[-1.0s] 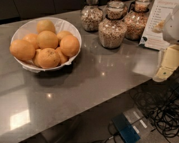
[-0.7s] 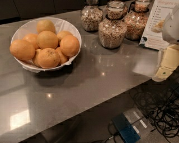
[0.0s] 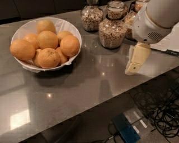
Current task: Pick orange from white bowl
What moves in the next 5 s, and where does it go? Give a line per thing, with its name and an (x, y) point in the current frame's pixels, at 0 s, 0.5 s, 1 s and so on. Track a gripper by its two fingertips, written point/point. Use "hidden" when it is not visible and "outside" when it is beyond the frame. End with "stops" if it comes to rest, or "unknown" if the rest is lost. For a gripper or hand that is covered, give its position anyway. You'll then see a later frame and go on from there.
robot gripper: (128, 73)/(124, 25) (120, 74)/(117, 27) (101, 75)/(98, 30) (87, 73)/(82, 28) (80, 71)/(77, 26) (77, 69)/(77, 24) (73, 67)/(76, 23) (70, 66)/(76, 23) (69, 65)/(76, 23) (71, 63)/(76, 23) (70, 57)/(74, 28)

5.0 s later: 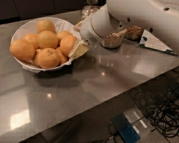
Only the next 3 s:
robot gripper: (70, 57)/(74, 28) (68, 59)/(72, 28) (66, 59)/(70, 28) (65, 59)/(70, 30) (65, 57)/(70, 32) (66, 57)/(70, 33) (66, 56)/(71, 34)

